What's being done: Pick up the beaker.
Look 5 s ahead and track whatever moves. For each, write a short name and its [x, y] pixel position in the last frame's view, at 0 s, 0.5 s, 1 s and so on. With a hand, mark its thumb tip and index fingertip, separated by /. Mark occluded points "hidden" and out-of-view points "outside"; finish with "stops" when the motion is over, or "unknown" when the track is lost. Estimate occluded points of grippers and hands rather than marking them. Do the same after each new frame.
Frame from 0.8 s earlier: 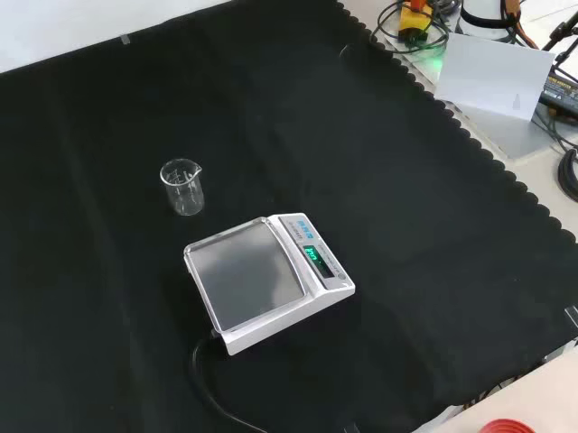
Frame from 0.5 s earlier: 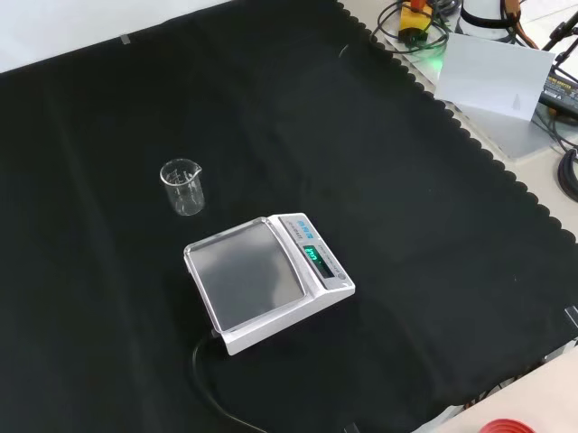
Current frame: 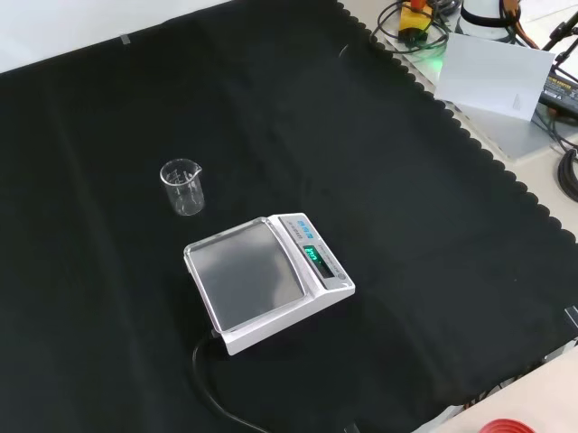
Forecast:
white five-fingered robot hand: outside outside outside outside outside [215, 124]/[135, 106] [218, 171]/[136, 161] [217, 183]/[138, 175] [213, 189]/[136, 183] [209, 192]/[134, 186] [208, 195]/[140, 190]

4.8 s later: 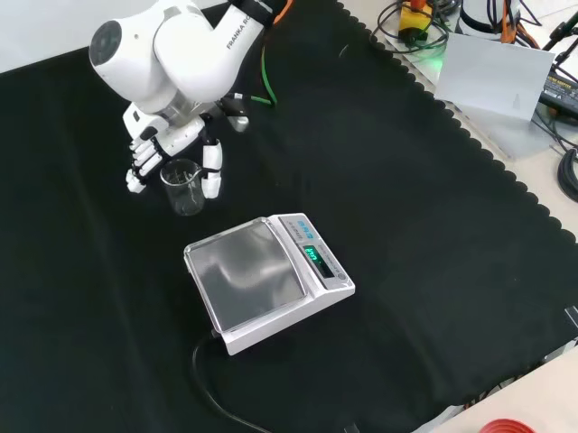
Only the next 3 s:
clear glass beaker: [183, 188] [182, 187] [177, 184] [172, 181] [175, 176] [177, 163] [178, 150]
white five-fingered robot hand: [210, 195]/[136, 190] [204, 195]/[146, 189] [194, 195]/[151, 187] [185, 196]/[151, 184] [187, 192]/[154, 180] [190, 179]/[155, 167] [193, 166]/[157, 154]

